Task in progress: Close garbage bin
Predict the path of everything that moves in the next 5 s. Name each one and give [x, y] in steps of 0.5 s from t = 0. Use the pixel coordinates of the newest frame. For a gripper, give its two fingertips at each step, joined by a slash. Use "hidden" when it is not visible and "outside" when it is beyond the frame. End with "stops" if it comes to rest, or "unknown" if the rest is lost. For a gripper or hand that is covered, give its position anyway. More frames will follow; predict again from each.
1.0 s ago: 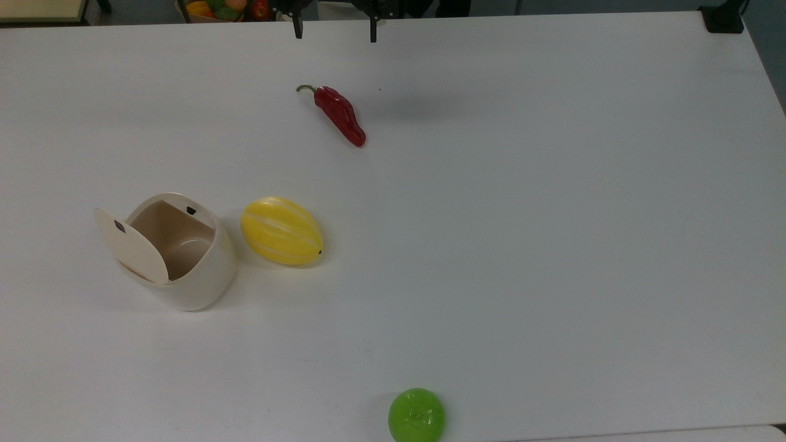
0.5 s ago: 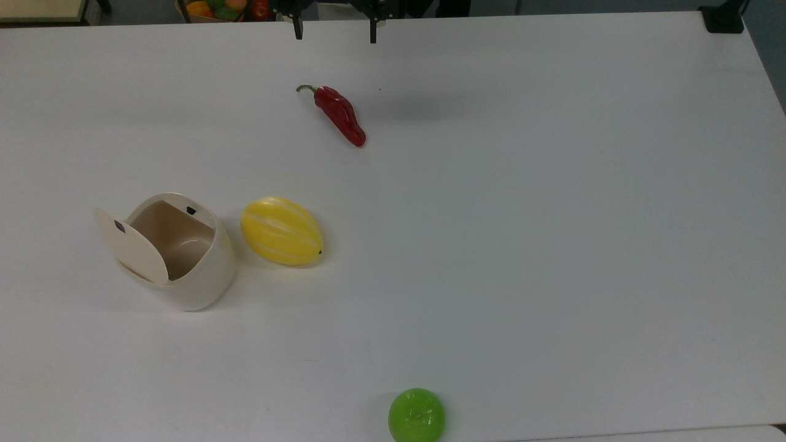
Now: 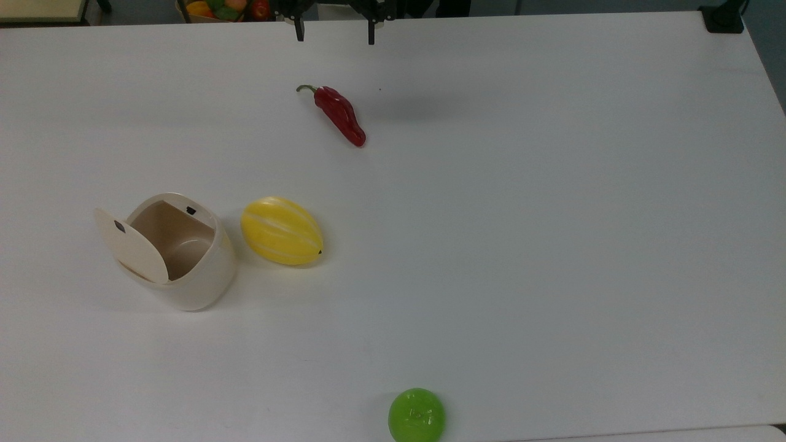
cream garbage bin lid: [133, 248] [133, 248] [133, 248] [133, 248] [133, 248] [133, 248] [133, 248] [139, 245] [154, 238] [160, 237] [164, 238]
gripper: [304, 38]/[369, 41] [325, 46]/[348, 47] [317, 49]/[318, 49] [236, 104]/[237, 104] [155, 146]/[155, 146] [78, 198]/[78, 199] [73, 224]/[73, 224] [110, 226]/[111, 227] [156, 215]/[157, 215] [170, 217]/[171, 217] [179, 223]/[180, 223]

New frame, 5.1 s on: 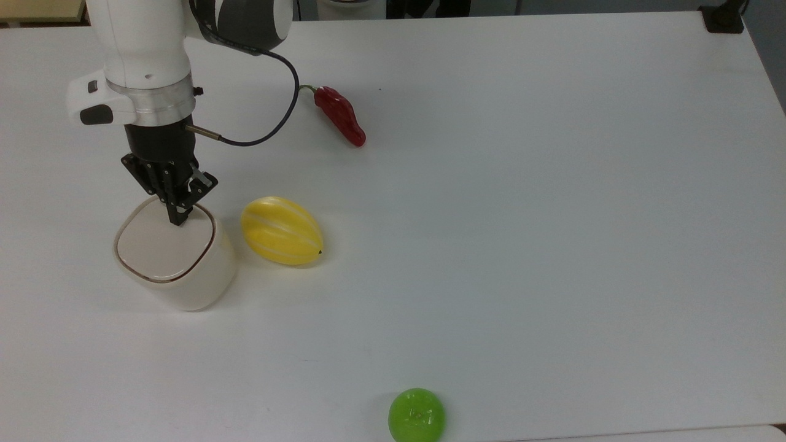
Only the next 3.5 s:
gripper: [179, 223]/[180, 223] [181, 224]/[181, 224] [181, 224]/[181, 224] [181, 224]/[181, 224] [176, 208]/[176, 208] [271, 153]/[272, 153] [320, 77]/[321, 77] [313, 29]/[337, 29]

